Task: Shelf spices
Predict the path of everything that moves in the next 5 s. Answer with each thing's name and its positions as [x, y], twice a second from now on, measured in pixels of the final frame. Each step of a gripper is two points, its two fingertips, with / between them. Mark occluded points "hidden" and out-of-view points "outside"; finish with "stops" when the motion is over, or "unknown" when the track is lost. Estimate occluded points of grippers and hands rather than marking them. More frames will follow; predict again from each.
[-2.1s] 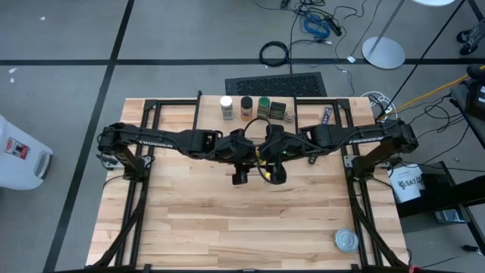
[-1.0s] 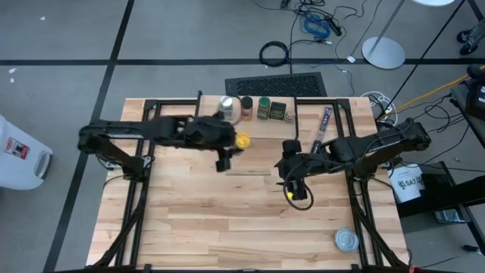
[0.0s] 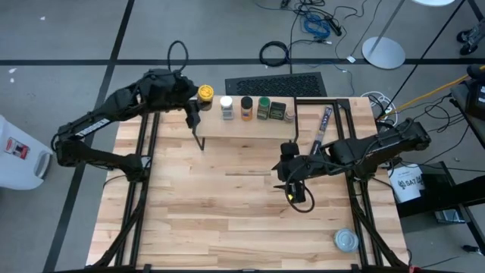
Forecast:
yellow-lidded spice jar: [206, 98] [210, 102] [208, 107] stops
robot's left gripper: [204, 90]/[209, 101] [210, 96]/[213, 107] [208, 101]/[211, 110] [208, 102]/[210, 111] [210, 103]/[211, 112] [213, 106]/[213, 115] [212, 103]/[213, 115] [204, 96]/[207, 108] [189, 103]/[193, 115] [181, 125]/[180, 138] [194, 146]/[194, 151]
robot's right gripper: [275, 186]/[272, 171] [276, 190]/[273, 174] [276, 190]/[273, 174] [276, 190]/[273, 174] [276, 190]/[273, 174] [276, 190]/[273, 174] [276, 190]/[273, 174] [276, 190]/[273, 174] [276, 190]/[273, 174] [275, 187]/[274, 174] [279, 183]/[279, 181]

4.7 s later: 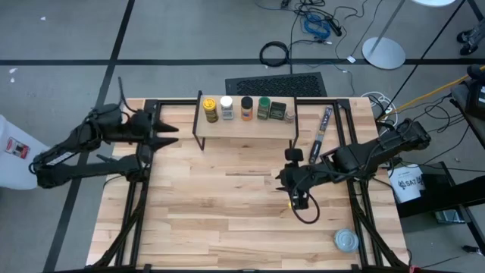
robot's left gripper: [182, 130]/[182, 140] [197, 153]/[197, 155] [198, 165]/[198, 165] [195, 166]/[195, 166] [194, 170]/[194, 170] [195, 172]/[195, 173] [195, 172]/[195, 172] [195, 172]/[195, 172] [195, 171]/[195, 172] [195, 168]/[195, 169] [194, 165]/[194, 166]
robot's right gripper: [277, 188]/[276, 179] [280, 183]/[280, 182] [282, 187]/[282, 187] [288, 186]/[288, 186] [292, 180]/[292, 180] [293, 180]/[293, 180] [295, 180]/[295, 180] [298, 176]/[298, 176] [298, 168]/[298, 168] [301, 167]/[301, 167] [302, 166]/[302, 166]

